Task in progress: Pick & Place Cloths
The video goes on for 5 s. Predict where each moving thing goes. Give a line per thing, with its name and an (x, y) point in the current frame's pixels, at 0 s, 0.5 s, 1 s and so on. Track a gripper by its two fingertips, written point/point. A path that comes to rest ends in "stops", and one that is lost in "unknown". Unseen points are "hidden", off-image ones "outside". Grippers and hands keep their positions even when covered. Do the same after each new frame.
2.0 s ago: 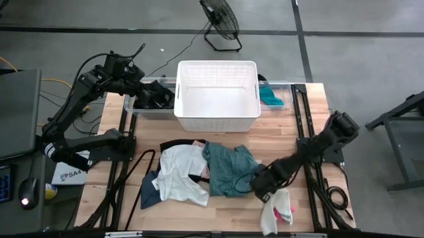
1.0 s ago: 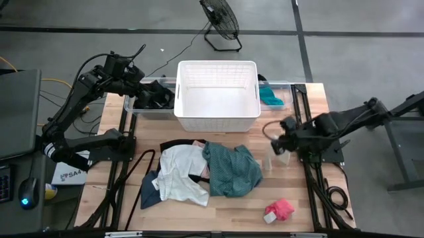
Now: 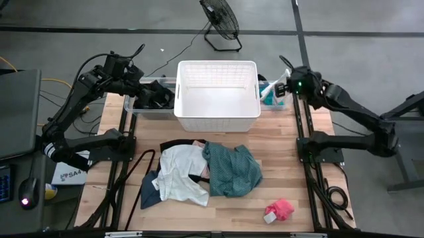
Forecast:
robot's right gripper: (287, 78)/(287, 78) (282, 77)/(282, 77) (273, 87)/(273, 87) (274, 92)/(274, 92) (269, 95)/(271, 95) (268, 87)/(277, 88) (274, 104)/(282, 105) (274, 134)/(284, 135) (274, 167)/(284, 168) (275, 192)/(286, 194) (275, 204)/(286, 205)

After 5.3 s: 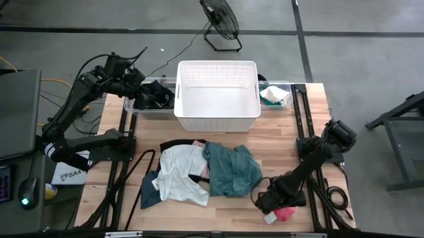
bright pink cloth: (281, 211) (280, 188) (279, 164) (279, 138) (277, 105) (273, 91) stops
robot's right gripper: (277, 207)/(287, 207) (278, 207)/(278, 207) (270, 186)/(271, 186) (284, 133)/(284, 133) (287, 100)/(287, 100) (277, 83)/(278, 83) (273, 90)/(273, 90) (270, 93)/(272, 93) (269, 89)/(277, 89) (270, 96)/(280, 97) (259, 129)/(268, 127)

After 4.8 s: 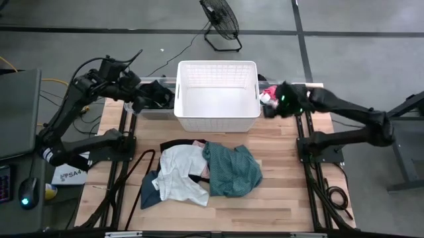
teal dotted garment: (232, 169) (232, 169) (232, 169) (231, 169) (231, 169) (231, 172) (233, 177) (223, 163) (231, 162) (237, 135) (240, 101)
robot's right gripper: (264, 115)/(273, 114) (254, 152)/(262, 146) (237, 173)/(241, 163) (236, 169)/(238, 158) (238, 174)/(239, 163) (246, 179)/(246, 177) (234, 176)/(235, 175) (234, 157)/(234, 156) (252, 154)/(251, 152) (257, 144)/(255, 141) (247, 101)/(247, 99)

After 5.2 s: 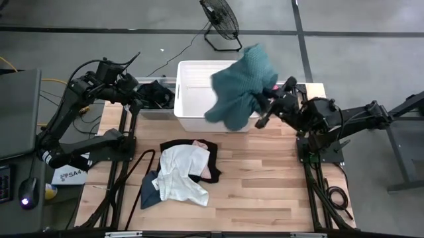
teal dotted garment: (242, 87) (255, 83) (251, 76) (237, 78) (222, 82) (217, 90) (215, 97) (214, 101) stops
robot's left gripper: (144, 98)/(148, 103) (144, 98)/(148, 103) (144, 98)/(149, 102) (144, 98)/(148, 102) (144, 97)/(149, 101) (144, 97)/(149, 101) (144, 97)/(149, 101) (144, 96)/(149, 100) (143, 97)/(149, 100) (142, 100)/(147, 105) (142, 114)/(145, 118)
robot's right gripper: (252, 88)/(253, 86) (259, 77)/(261, 75) (254, 67)/(256, 65) (251, 52)/(253, 50) (228, 62)/(229, 61) (216, 74)/(217, 73) (215, 87)/(216, 87) (212, 95)/(214, 94) (206, 93)/(215, 93) (211, 91)/(220, 89) (225, 120)/(236, 114)

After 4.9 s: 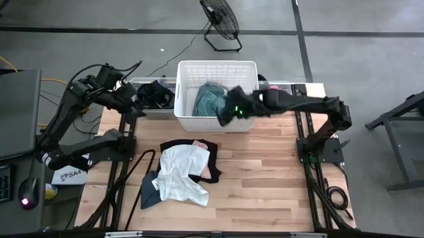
white underwear: (181, 175) (181, 175) (181, 175) (181, 175) (181, 175) (181, 175) (181, 175) (181, 175) (181, 170) (179, 149) (169, 120)
robot's left gripper: (142, 110)/(146, 115) (144, 128)/(146, 131) (164, 121)/(163, 126) (168, 143)/(169, 151) (168, 149)/(168, 158) (166, 148)/(167, 156) (167, 148)/(168, 155) (166, 155)/(166, 155) (171, 152)/(171, 152) (171, 128)/(171, 128) (160, 90)/(160, 90)
robot's right gripper: (221, 113)/(232, 108) (239, 128)/(251, 123) (247, 121)/(258, 114) (253, 118)/(263, 109) stops

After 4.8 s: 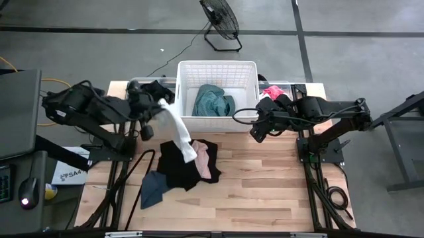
white underwear: (174, 128) (161, 107) (148, 86) (146, 79) (153, 81) (160, 88) (163, 93) (162, 93) (161, 94) stops
robot's left gripper: (166, 107)/(166, 107) (143, 69)/(143, 69) (126, 52)/(126, 52) (134, 42)/(134, 42) (137, 36)/(137, 36) (143, 76)/(143, 76) (146, 93)/(146, 93) (149, 100)/(149, 100) (148, 95)/(152, 96) (144, 83)/(153, 85) (163, 89)/(164, 90)
robot's right gripper: (253, 121)/(262, 111) (252, 119)/(262, 109) (251, 114)/(261, 105) stops

